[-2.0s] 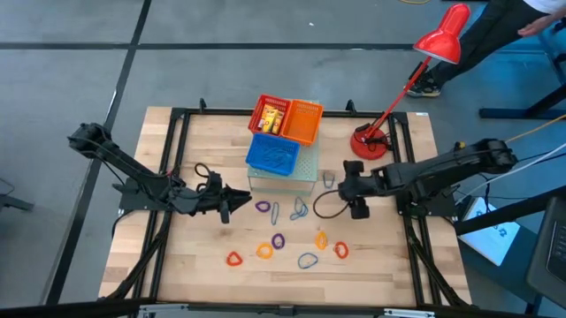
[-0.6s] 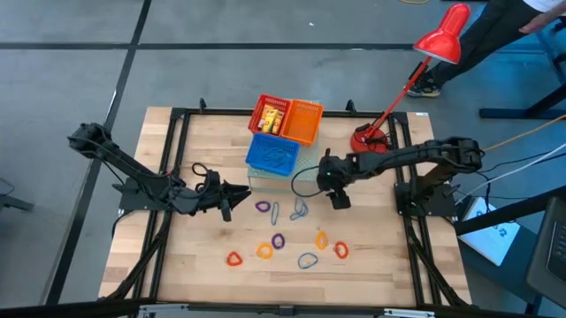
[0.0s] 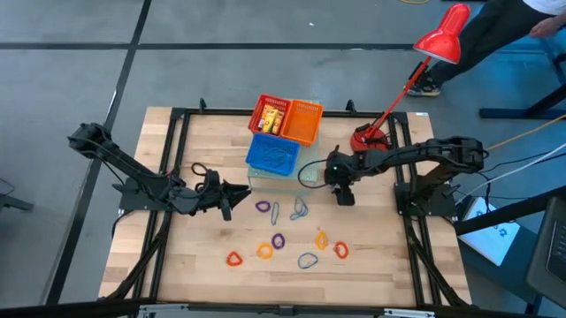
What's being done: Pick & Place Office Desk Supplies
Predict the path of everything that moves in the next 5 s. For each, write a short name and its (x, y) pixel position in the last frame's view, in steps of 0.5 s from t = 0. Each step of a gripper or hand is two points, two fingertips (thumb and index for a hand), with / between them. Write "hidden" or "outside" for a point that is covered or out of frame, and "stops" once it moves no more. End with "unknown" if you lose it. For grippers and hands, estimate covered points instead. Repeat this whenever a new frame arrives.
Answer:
blue rubber band: hidden hidden hidden (327, 213) hidden hidden hidden hidden (272, 153) stops
human hand: (534, 29)/(530, 34) (532, 29)/(527, 33) (531, 29)/(525, 34) (531, 30)/(525, 35) (531, 30)/(525, 35) (531, 29)/(525, 34) (531, 28)/(525, 33) (530, 30)/(524, 34) (529, 31)/(522, 36) outside (542, 18)/(539, 24)
robot's right gripper: (334, 195)/(332, 183) (330, 191)/(329, 186) (329, 196)/(329, 195) (330, 217)/(330, 217) (316, 202)/(316, 202) (275, 160)/(275, 160) (267, 158)/(267, 158) (270, 147)/(271, 147) (268, 152)/(273, 145) (278, 174)/(280, 166) (321, 227)/(326, 216)

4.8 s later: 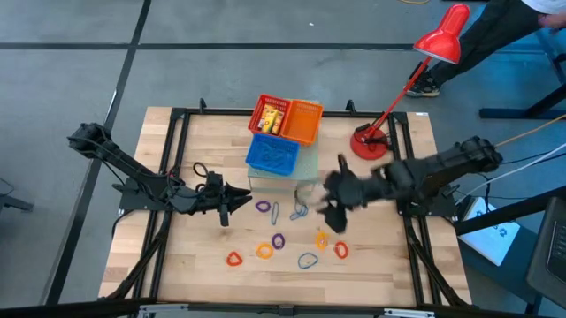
robot's right gripper: (318, 214)/(323, 203) (316, 244)/(321, 233) (305, 258)/(311, 248) (305, 266)/(311, 256) (304, 269)/(309, 258) (307, 269)/(312, 258) (306, 270)/(310, 260) (308, 253)/(313, 243) (306, 257)/(311, 247) (312, 250)/(314, 245) (310, 254)/(314, 245)

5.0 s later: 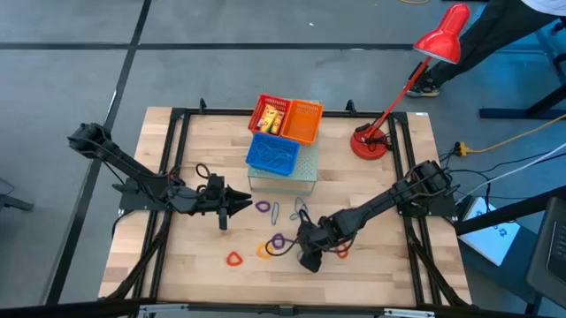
blue rubber band: (307, 258) (307, 258) hidden hidden hidden hidden (275, 222) (257, 209) (258, 164) hidden hidden
robot's right gripper: (310, 254)/(314, 245) (310, 241)/(314, 235) (304, 251)/(308, 243) (304, 269)/(307, 259) (305, 265)/(307, 262) (299, 257)/(299, 257) (273, 231)/(273, 231) (252, 204)/(252, 204) (254, 163)/(254, 163) (263, 147)/(263, 147) (267, 151)/(267, 151)

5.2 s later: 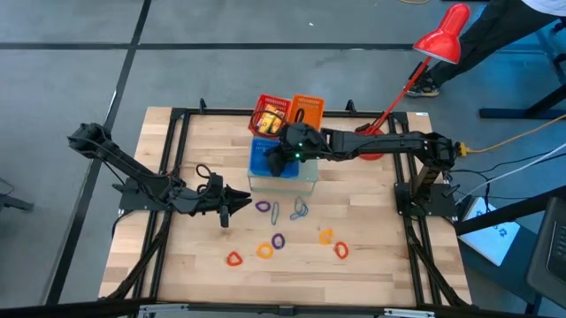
robot's left gripper: (252, 192)/(253, 197) (252, 192)/(253, 197) (252, 192)/(253, 197) (252, 180)/(252, 185) (255, 170)/(253, 177) (259, 182)/(257, 191) (261, 206)/(259, 214) (273, 222)/(272, 230) (274, 219)/(278, 224) (273, 215)/(278, 219) (272, 216)/(277, 219)
robot's right gripper: (264, 153)/(267, 151) (262, 150)/(266, 146) (258, 147)/(262, 143) (250, 147)/(252, 142) (252, 159)/(252, 153) (273, 165)/(269, 158) (289, 186)/(282, 178) (294, 196)/(286, 189) (298, 203)/(289, 196) (302, 207)/(292, 201) (301, 207)/(292, 200)

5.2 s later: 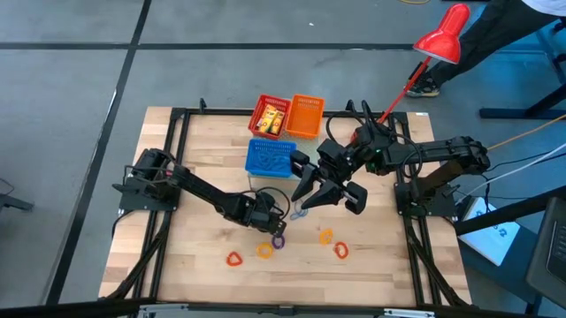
robot's left gripper: (272, 217)/(277, 220) (274, 216)/(281, 219) (273, 217)/(280, 220) (270, 223)/(275, 225) (274, 227)/(274, 227) (294, 232)/(294, 232) (310, 232)/(310, 232) (315, 228)/(315, 235) (299, 224)/(293, 238) (296, 223)/(290, 234) (297, 229)/(296, 232)

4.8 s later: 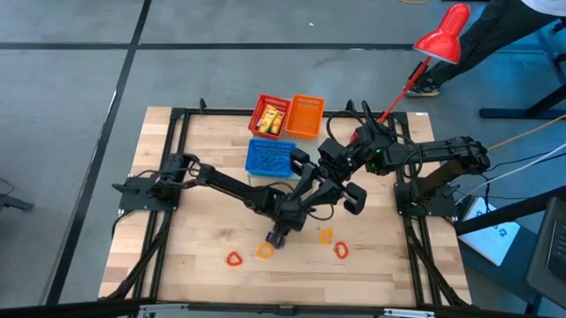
blue rubber band: hidden hidden hidden hidden hidden hidden hidden hidden (300, 168) (286, 160) (278, 155)
robot's left gripper: (294, 227)/(291, 234) (298, 228)/(298, 229) (301, 231)/(297, 238) (297, 231)/(293, 240) (295, 238)/(295, 238) (306, 232)/(306, 232) (310, 222)/(310, 222) (318, 202)/(318, 202) (293, 156)/(293, 156) (276, 152)/(276, 152) (275, 155)/(275, 156)
robot's right gripper: (300, 205)/(291, 198) (299, 206)/(290, 199) (299, 206)/(290, 199) (299, 206)/(290, 199) (298, 204)/(289, 197) (298, 203)/(289, 196) (320, 196)/(309, 189) (369, 183)/(357, 173) (361, 177)/(350, 168) (355, 174)/(344, 164) (341, 173)/(332, 164)

